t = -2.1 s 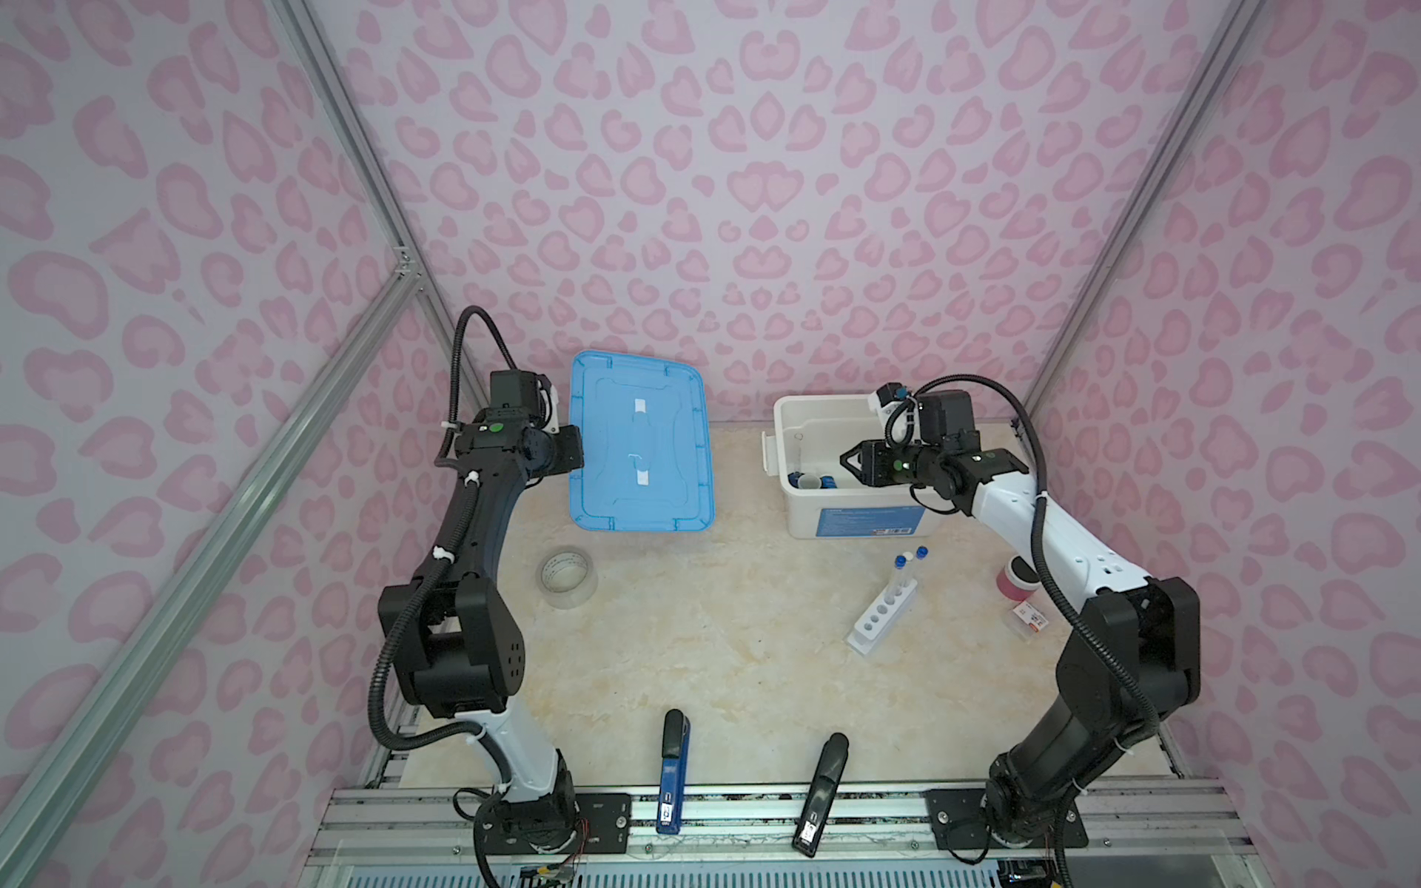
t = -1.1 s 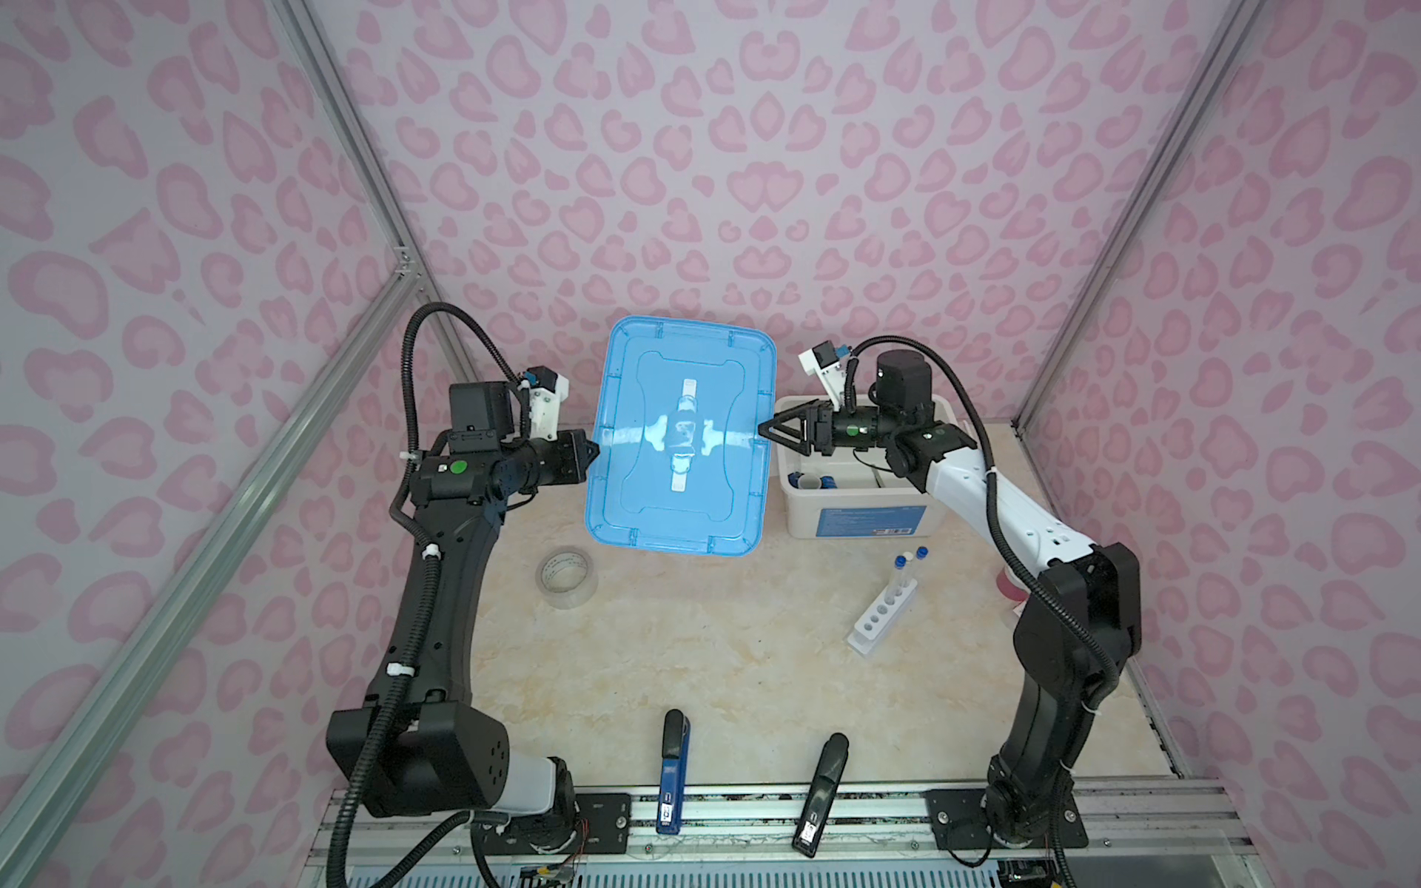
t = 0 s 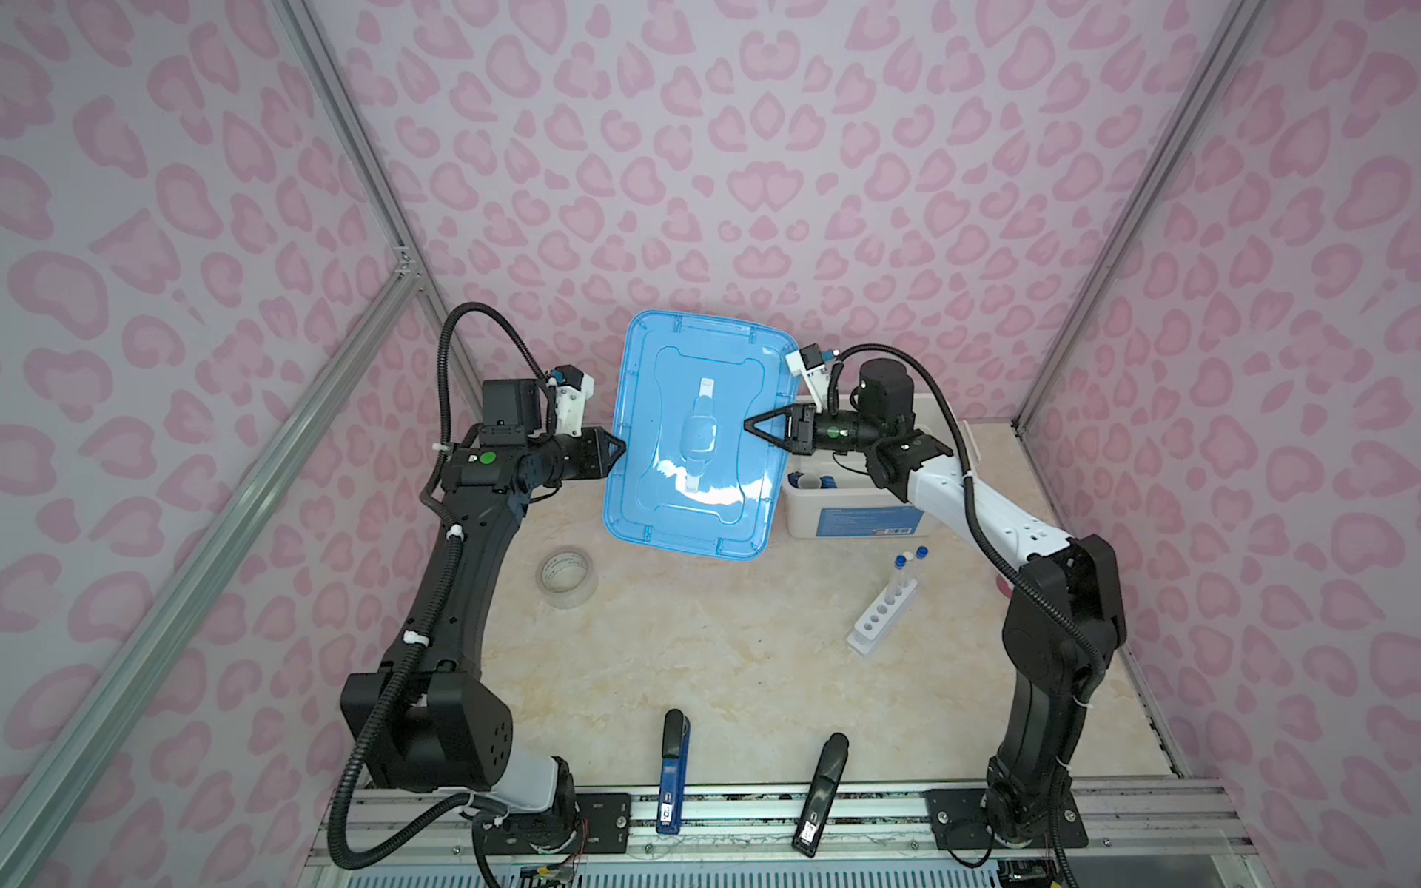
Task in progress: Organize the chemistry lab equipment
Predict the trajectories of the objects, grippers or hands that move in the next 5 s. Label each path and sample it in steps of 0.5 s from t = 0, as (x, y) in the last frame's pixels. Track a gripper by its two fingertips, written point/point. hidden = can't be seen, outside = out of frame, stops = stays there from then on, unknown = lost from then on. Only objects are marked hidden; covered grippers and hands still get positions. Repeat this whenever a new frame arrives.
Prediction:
blue plastic lid: (702, 435) (757, 408) (795, 391) (770, 388) (727, 373) (735, 393) (745, 392) (753, 386) (750, 369) (742, 357) (748, 366)
robot's left gripper: (615, 447)/(625, 446) (595, 422)/(620, 419) (632, 370)/(654, 362) (636, 351)/(658, 339) (646, 335)/(663, 315) (656, 341)/(670, 319) (662, 338)/(671, 323) (668, 330)/(669, 327) (662, 315)/(664, 311) (663, 293)/(665, 289) (671, 302)/(672, 298)
robot's right gripper: (745, 424)/(748, 423) (788, 399)/(795, 396) (825, 386)/(835, 380) (801, 389)/(811, 380) (767, 400)/(776, 390) (754, 411)/(762, 399) (750, 415)/(760, 400) (740, 430)/(750, 409) (752, 441)/(772, 408) (820, 458)/(856, 425) (867, 419)/(897, 411)

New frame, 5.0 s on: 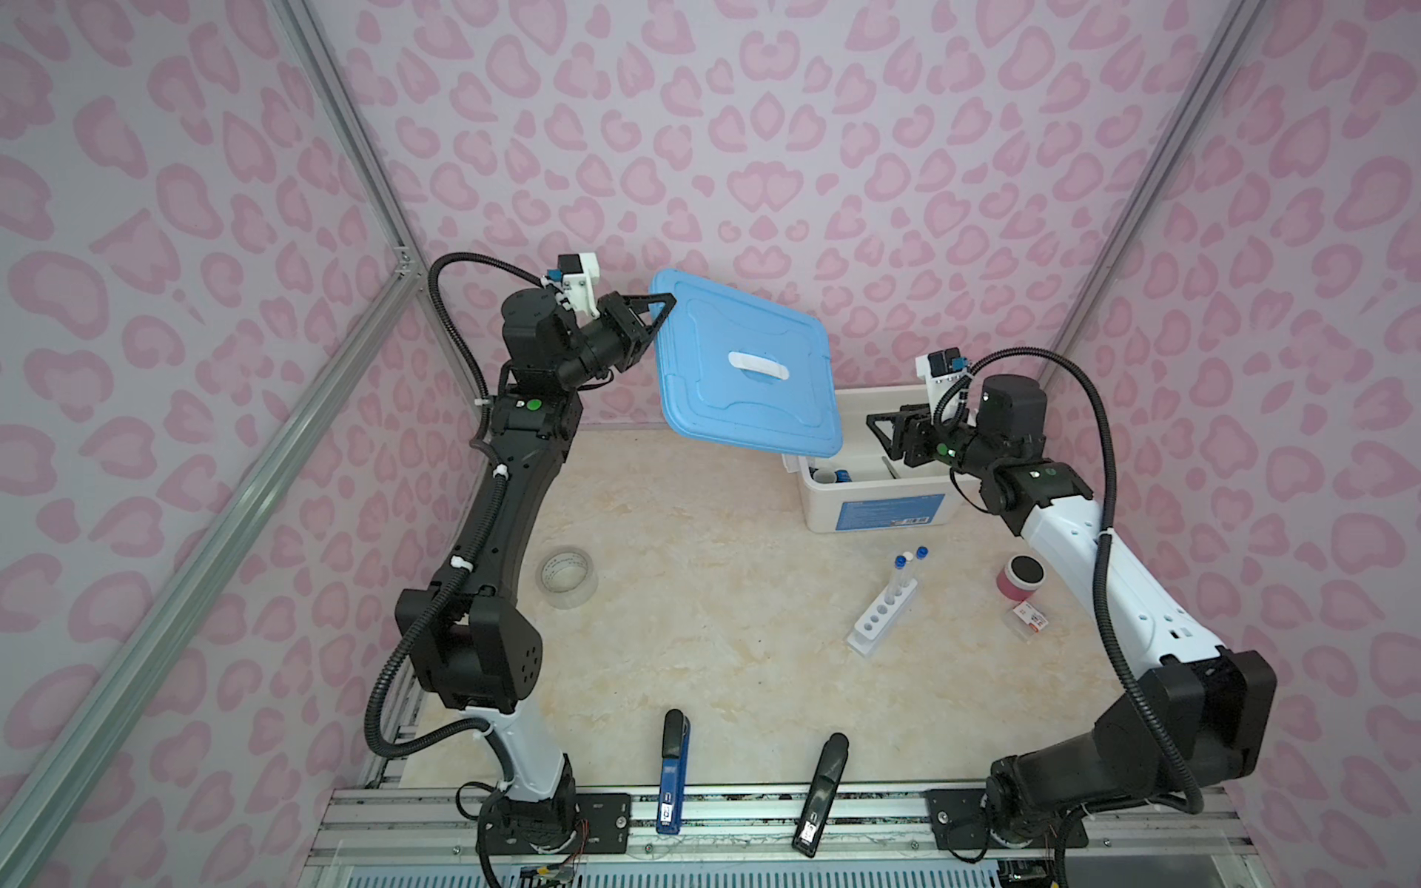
blue plastic lid: (748, 366) (756, 364) (762, 367) (774, 372) (790, 377) (813, 388) (839, 402) (858, 410) (871, 415) (882, 420) (885, 423)
robot's left gripper: (671, 302)/(672, 298) (676, 299)/(678, 295) (679, 297)/(680, 293) (684, 299)/(685, 295) (697, 314)/(699, 311) (734, 330)/(736, 327) (758, 364)/(765, 357) (776, 384)/(785, 375) (788, 394)/(800, 384) (799, 415)/(812, 404) (799, 429)/(823, 414)
robot's right gripper: (867, 419)/(897, 411) (858, 407)/(869, 406) (853, 397)/(854, 396) (843, 385)/(839, 384) (862, 383)/(858, 386) (889, 382)/(891, 389) (908, 391)/(913, 400) (923, 390)/(928, 399) (936, 386)/(942, 395) (948, 389)/(954, 398) (951, 388)/(957, 397)

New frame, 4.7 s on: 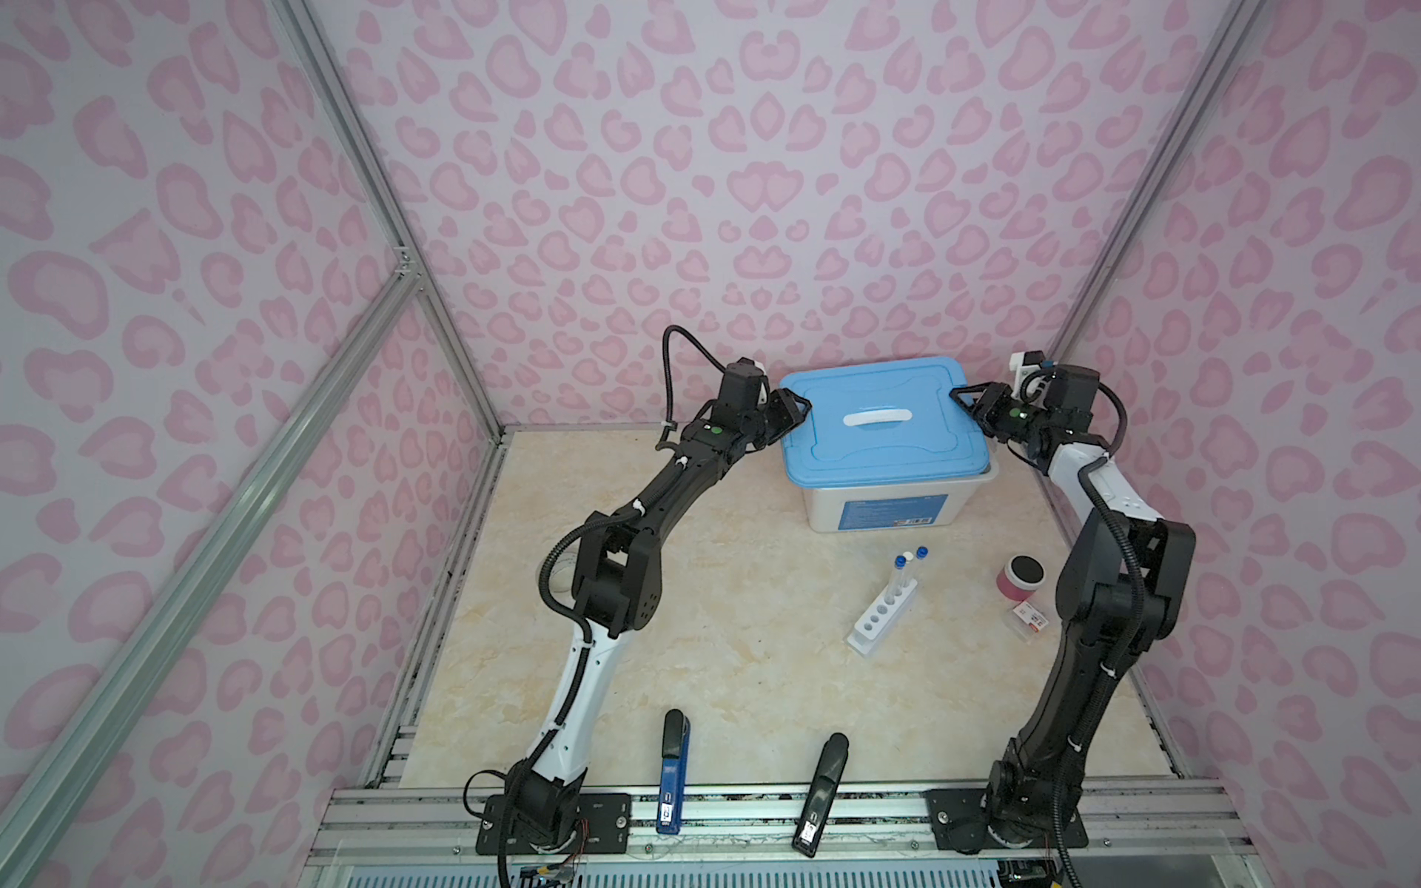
robot's left gripper: (798, 418)/(816, 405) (799, 431)/(825, 415) (808, 433)/(845, 415) (784, 428)/(822, 411) (781, 428)/(818, 411) (787, 425)/(824, 408) (789, 419)/(826, 401) (794, 412)/(831, 393) (792, 410)/(829, 392) (780, 431)/(817, 413) (781, 430)/(817, 413)
robot's right gripper: (949, 391)/(955, 400) (953, 387)/(959, 396) (954, 393)/(958, 401) (961, 390)/(964, 398) (967, 390)/(970, 397) (969, 401)/(981, 413) (970, 410)/(992, 424) (964, 421)/(994, 433) (970, 422)/(992, 430) (977, 419)/(995, 426) (981, 419)/(999, 426)

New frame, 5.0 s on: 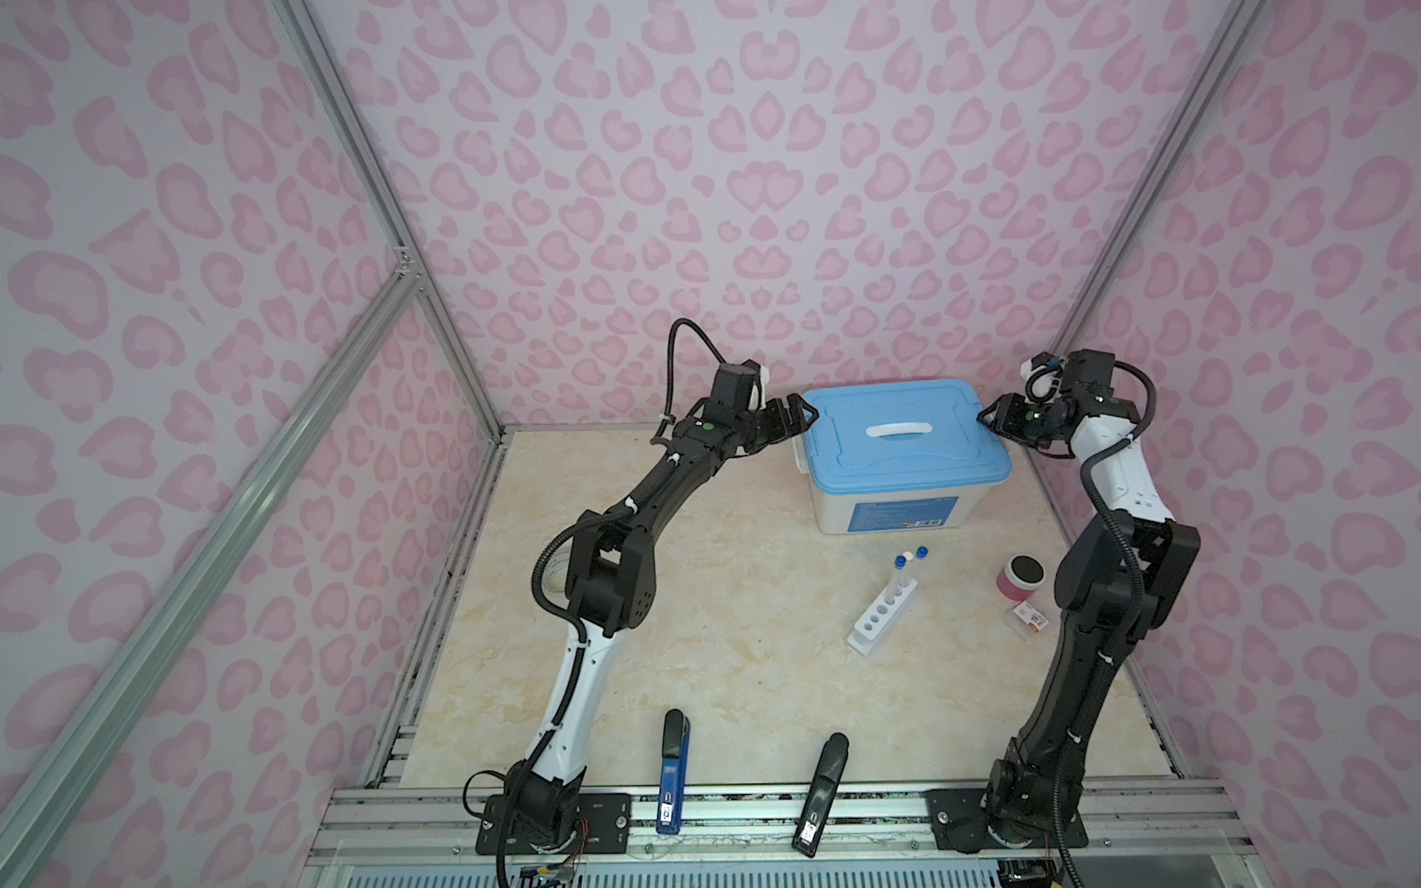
robot's left gripper: (781, 430)/(817, 413) (782, 427)/(819, 409) (769, 434)/(804, 415) (758, 440)/(793, 423) stops
robot's right gripper: (981, 419)/(999, 426) (982, 423)/(998, 430) (979, 429)/(993, 435) (961, 432)/(975, 438) (956, 424)/(980, 434) (959, 421)/(990, 435) (949, 434)/(978, 451) stops

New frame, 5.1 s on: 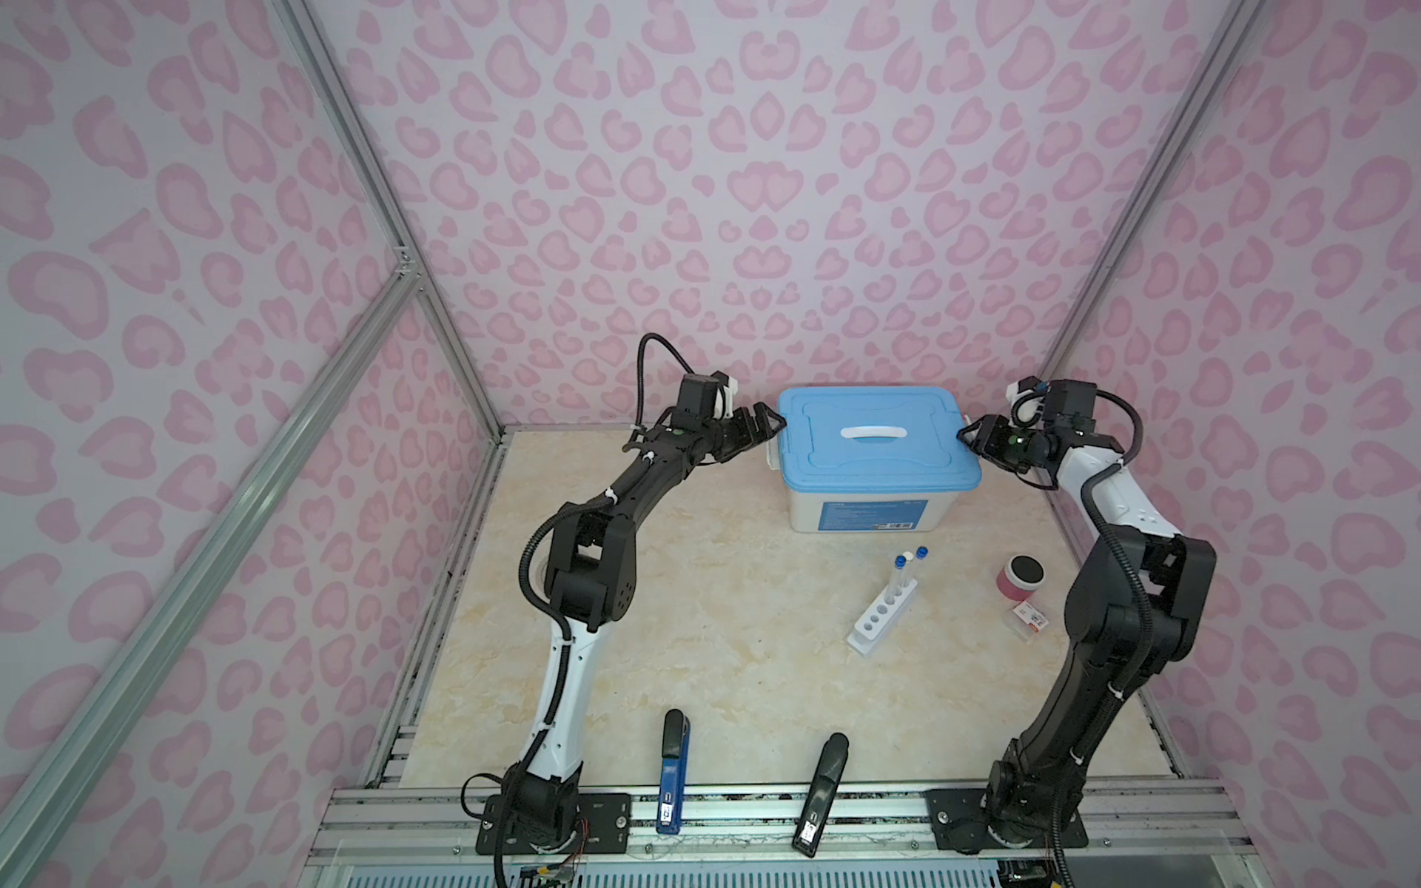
robot's right gripper: (958, 435)/(976, 444) (958, 436)/(975, 443) (956, 435)/(972, 441) (956, 434)/(971, 438) (957, 433)/(971, 437) (957, 433)/(970, 436) (957, 434)/(972, 438) (959, 431)/(975, 435) (942, 421)/(958, 423) (860, 427)/(876, 424) (821, 441)/(835, 436)

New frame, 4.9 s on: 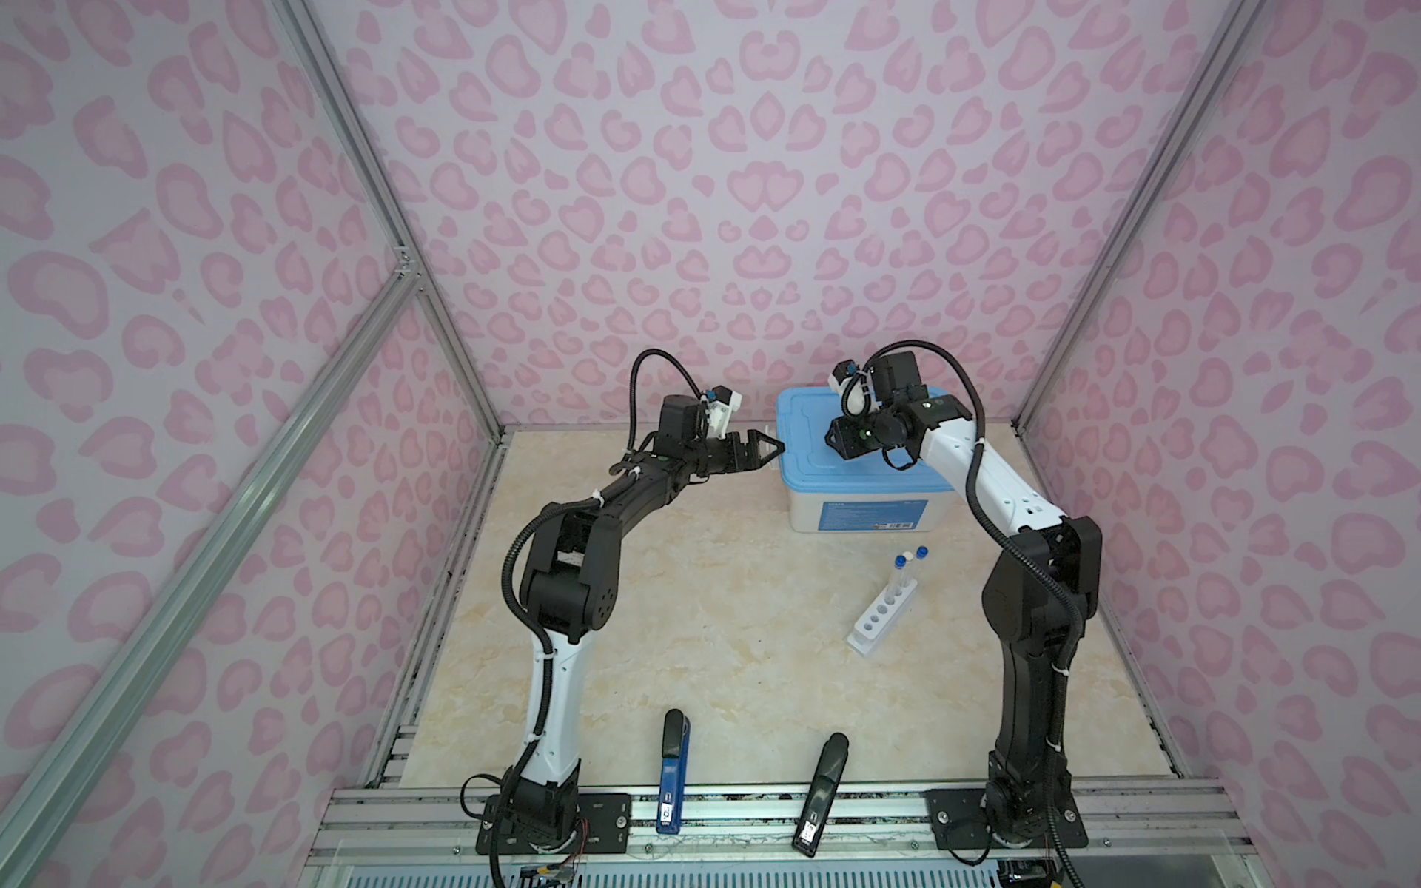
robot's left gripper: (757, 452)/(784, 447) (759, 456)/(783, 459) (724, 344)/(756, 358) (727, 378)/(757, 374) (734, 409)/(765, 396) (731, 425)/(763, 408) (743, 440)/(776, 422) (759, 449)/(790, 431) stops

